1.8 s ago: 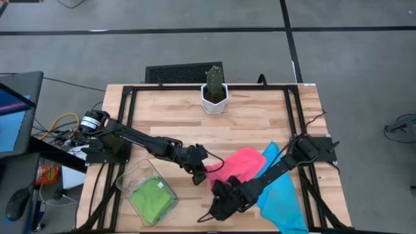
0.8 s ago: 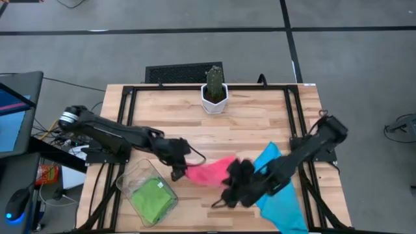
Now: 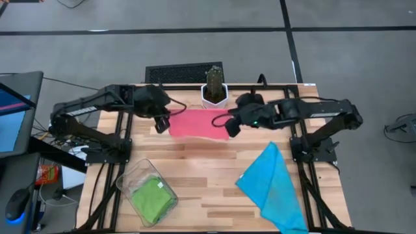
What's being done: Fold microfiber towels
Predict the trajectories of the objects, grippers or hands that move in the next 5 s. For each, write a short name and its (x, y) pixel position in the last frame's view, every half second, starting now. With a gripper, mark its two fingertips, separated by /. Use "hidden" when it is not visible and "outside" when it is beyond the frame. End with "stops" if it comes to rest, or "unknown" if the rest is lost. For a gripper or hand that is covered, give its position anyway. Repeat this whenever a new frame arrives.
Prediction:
pink microfiber towel: (199, 124) (202, 138) (205, 163) (205, 167) (205, 167) (206, 167) (207, 167) (207, 168) (207, 168) (206, 167) (204, 166)
robot's left gripper: (169, 113)/(169, 113) (174, 143)/(174, 143) (175, 175)/(175, 175) (182, 160)/(182, 160) (180, 161)/(180, 161) (186, 162)/(186, 163) (186, 158)/(187, 163) (187, 155)/(188, 160) (190, 153)/(191, 157) (184, 148)/(186, 151) (189, 151)/(190, 155)
robot's right gripper: (230, 112)/(230, 112) (230, 146)/(230, 146) (232, 179)/(232, 179) (236, 168)/(236, 168) (233, 167)/(233, 167) (235, 173)/(235, 172) (235, 174)/(236, 172) (231, 166)/(237, 159) (227, 186)/(232, 180) (231, 190)/(236, 185) (228, 186)/(233, 182)

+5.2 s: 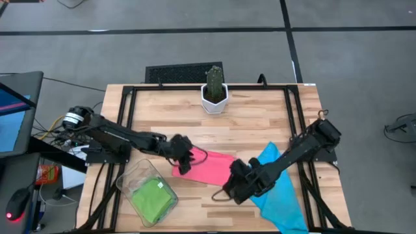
pink microfiber towel: (204, 166) (205, 166) (205, 166) (204, 167) (203, 168) (204, 166) (204, 166) (203, 166) (206, 160) (208, 155) (208, 154)
clear plastic container: (147, 193) (147, 193) (147, 193) (147, 193) (147, 193) (154, 194) (157, 194) (157, 194) (157, 194) (153, 197) (148, 201)
green microfiber towel: (152, 200) (152, 200) (152, 200) (152, 200) (152, 200) (162, 200) (164, 200) (164, 200) (164, 200) (161, 203) (154, 208)
robot's left gripper: (193, 155)/(195, 159) (194, 169)/(195, 173) (194, 171)/(195, 175) (196, 171)/(198, 175) (186, 176)/(187, 180) (182, 167)/(183, 171) (181, 159)/(183, 163) (182, 152)/(183, 155) (185, 145)/(185, 146) (192, 136)/(192, 136) (189, 161)/(189, 161)
robot's right gripper: (230, 176)/(235, 171) (232, 161)/(236, 157) (233, 158)/(237, 154) (228, 160)/(232, 155) (223, 183)/(226, 180) (226, 173)/(229, 170) (221, 162)/(223, 158) (221, 157)/(223, 153) (230, 154)/(232, 151) (229, 145)/(232, 142) (222, 166)/(224, 163)

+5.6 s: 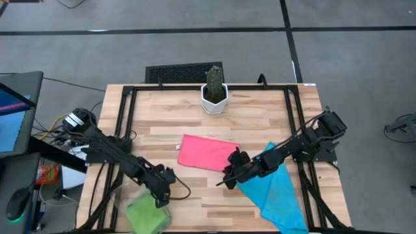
robot's left gripper: (171, 191)/(171, 191) (189, 166)/(189, 166) (187, 166)/(187, 166) (189, 163)/(189, 163) (189, 160)/(189, 160) (187, 162)/(187, 162) (185, 162)/(185, 162) (186, 161)/(186, 161) (198, 162)/(198, 162) (211, 170)/(211, 170) (213, 175)/(213, 175)
robot's right gripper: (222, 172)/(225, 169) (223, 170)/(225, 167) (225, 173)/(227, 170) (226, 173)/(228, 170) (235, 172)/(236, 170) (233, 170)/(233, 169) (234, 174)/(235, 173) (230, 171)/(231, 171) (232, 173)/(233, 172) (231, 173)/(232, 172) (231, 178)/(232, 177)

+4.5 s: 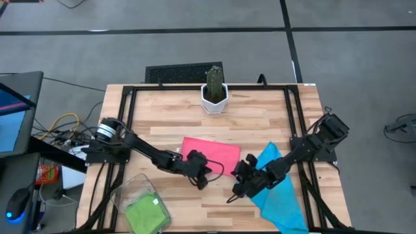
pink microfiber towel: (210, 157) (210, 157) (210, 157) (211, 157) (210, 159) (208, 159) (206, 159) (207, 161) (208, 162) (208, 163) (207, 166)
robot's left gripper: (211, 170)/(211, 170) (213, 175)/(213, 175) (213, 174)/(213, 174) (215, 177)/(215, 177) (208, 175)/(208, 175) (209, 176)/(209, 176) (206, 178)/(206, 178) (203, 170)/(203, 170) (214, 168)/(214, 168) (214, 180)/(214, 180) (212, 182)/(212, 182)
robot's right gripper: (231, 173)/(232, 172) (231, 178)/(232, 177) (234, 177)/(235, 170) (236, 176)/(237, 172) (233, 178)/(233, 176) (218, 174)/(218, 173) (212, 170)/(212, 169) (220, 181)/(220, 180) (226, 187)/(226, 186) (226, 187)/(226, 185) (221, 185)/(221, 184)

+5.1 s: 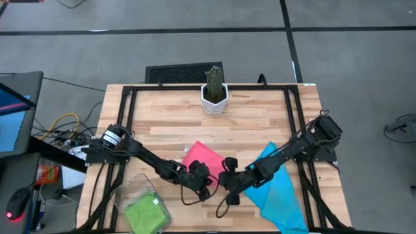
pink microfiber towel: (207, 166) (205, 167) (207, 167) (210, 167) (211, 166) (211, 166) (210, 165) (210, 165) (210, 166) (211, 168) (213, 173)
robot's left gripper: (213, 183)/(213, 183) (212, 181)/(212, 181) (200, 174)/(200, 174) (197, 165)/(197, 165) (204, 159)/(204, 159) (206, 176)/(206, 176) (208, 184)/(208, 184) (207, 185)/(207, 185) (205, 184)/(205, 184) stops
robot's right gripper: (219, 183)/(219, 182) (211, 179)/(211, 178) (210, 182)/(210, 181) (213, 191)/(213, 190) (214, 192)/(214, 191) (213, 190)/(213, 189) (212, 189)/(212, 187) (207, 178)/(207, 176) (204, 168)/(204, 162) (224, 188)/(223, 180) (231, 199)/(230, 191)

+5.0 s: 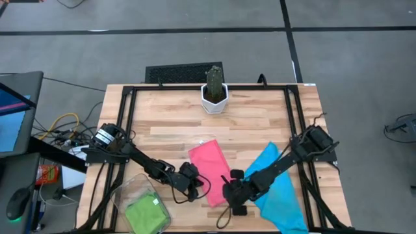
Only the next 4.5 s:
robot's right gripper: (231, 199)/(230, 191) (234, 201)/(232, 194) (235, 196)/(235, 195) (223, 191)/(223, 190) (219, 179)/(219, 178) (219, 175)/(219, 173) (218, 170)/(217, 163) (218, 171)/(217, 162) (212, 177)/(211, 169) (214, 174)/(213, 169)

